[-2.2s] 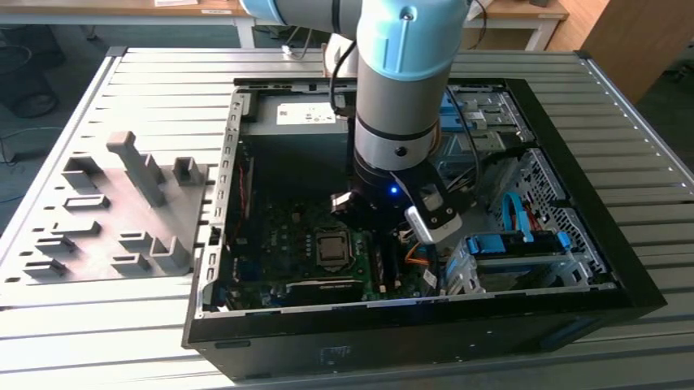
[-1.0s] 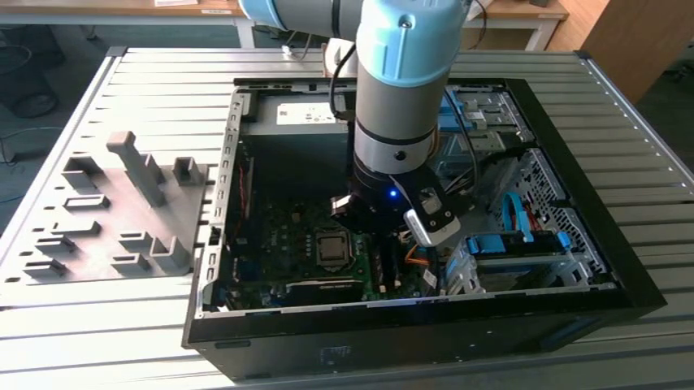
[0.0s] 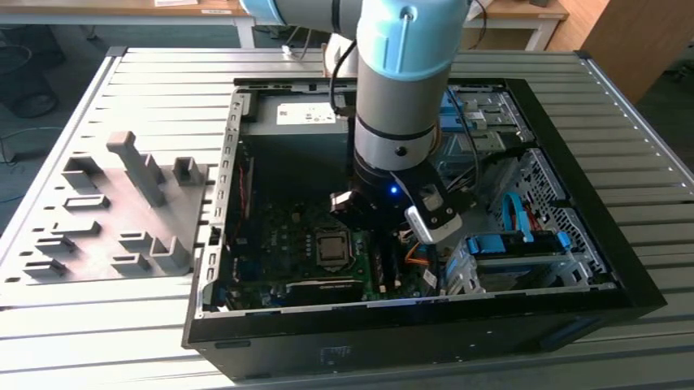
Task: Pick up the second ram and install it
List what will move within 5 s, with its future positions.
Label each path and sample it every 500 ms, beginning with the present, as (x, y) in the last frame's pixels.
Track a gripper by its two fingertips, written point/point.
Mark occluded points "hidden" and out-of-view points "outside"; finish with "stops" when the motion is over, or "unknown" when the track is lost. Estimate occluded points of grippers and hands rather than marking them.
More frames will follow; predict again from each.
gripper: (385, 241)/(377, 242) (387, 233)/(379, 234) (386, 224)/(383, 224) (386, 220)/(385, 220) (386, 220)/(385, 220) (386, 219)/(385, 219) (386, 219)/(385, 219) (384, 217)/(384, 217) (382, 212)/(382, 212) stops

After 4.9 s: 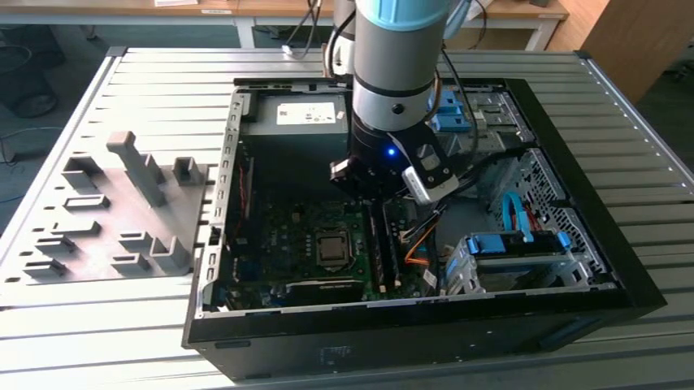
gripper: (379, 212)/(379, 212) (378, 215)/(378, 215) (378, 217)/(378, 217) (378, 216)/(378, 216) (379, 215)/(379, 215) (381, 228)/(381, 228) (384, 241)/(384, 241) stops

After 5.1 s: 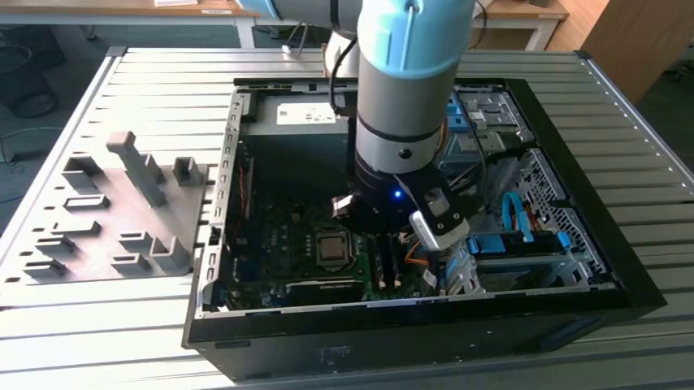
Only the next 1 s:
gripper: (384, 245)/(384, 245) (386, 237)/(386, 237) (388, 227)/(388, 227)

